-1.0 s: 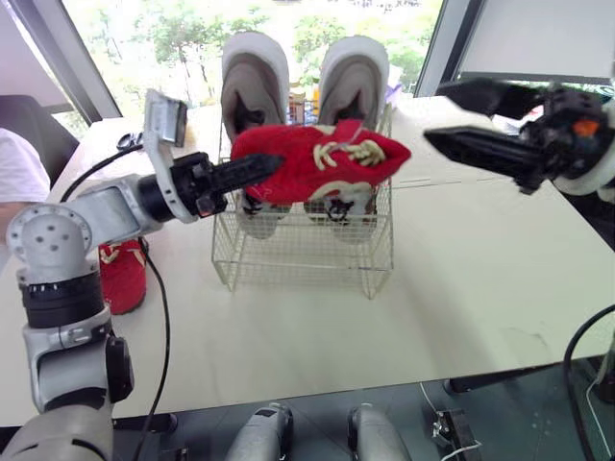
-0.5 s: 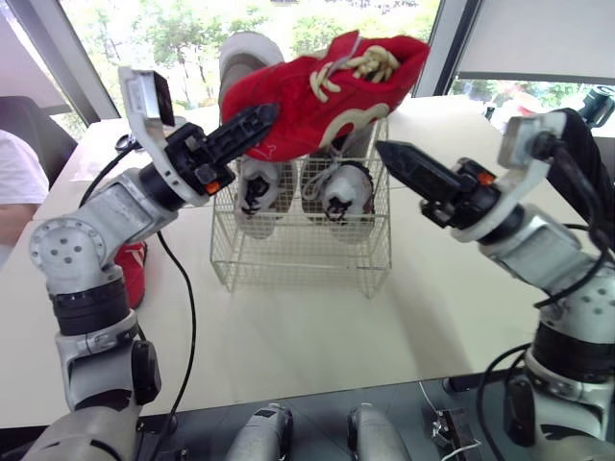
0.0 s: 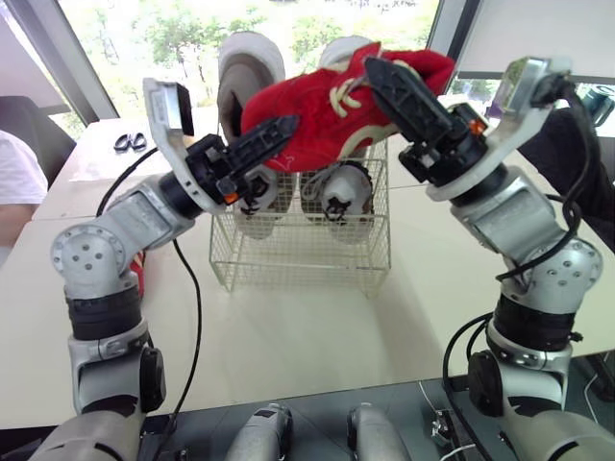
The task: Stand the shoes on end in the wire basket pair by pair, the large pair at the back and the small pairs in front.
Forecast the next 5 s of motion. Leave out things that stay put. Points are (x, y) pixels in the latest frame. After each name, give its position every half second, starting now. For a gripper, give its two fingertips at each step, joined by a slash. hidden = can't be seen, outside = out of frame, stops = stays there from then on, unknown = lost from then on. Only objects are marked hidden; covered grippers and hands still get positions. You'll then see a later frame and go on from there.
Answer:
small red shoe: (341, 106) (325, 125) (360, 186) (367, 207) (366, 219) (371, 221) stops
small red shoe: (122, 268) (122, 268) (122, 268) (122, 268) (122, 268) (122, 268) (122, 268) (122, 268) (129, 253) (163, 178) (198, 104)
left gripper: (298, 119)/(290, 130) (287, 136)/(283, 147) (263, 187)/(246, 169) (261, 196)/(241, 172) (266, 195)/(244, 171) (270, 195)/(247, 171) (225, 215)/(207, 199) (168, 240)/(156, 235) (129, 245)/(123, 249) (166, 171)/(159, 176) (202, 98)/(195, 104)
right gripper: (366, 60)/(384, 96) (344, 84)/(356, 108) (376, 178)/(370, 148) (377, 207)/(364, 173) (371, 220)/(354, 195) (375, 239)/(362, 190) (369, 232)/(361, 175) (362, 219)/(356, 160) (357, 208)/(353, 147) (362, 204)/(362, 141) (368, 200)/(371, 135)

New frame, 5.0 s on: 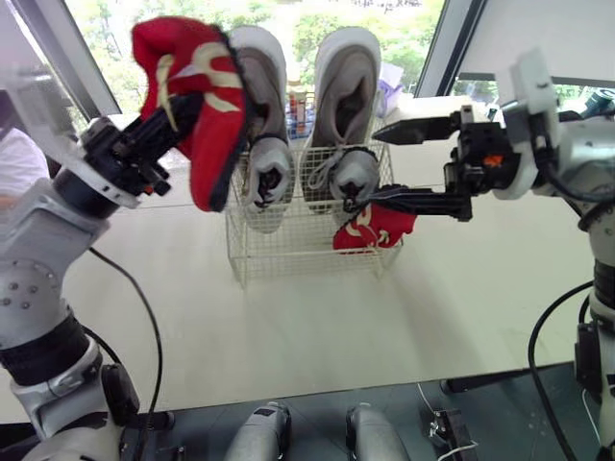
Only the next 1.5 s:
small red shoe: (198, 104) (256, 156) (275, 191) (272, 216)
left gripper: (202, 98)/(195, 104) (250, 157)/(236, 145) (269, 201)/(253, 177) (278, 229)/(242, 204)
right gripper: (368, 200)/(371, 135) (360, 200)/(363, 135) (354, 200)/(358, 134) (353, 197)/(355, 131)

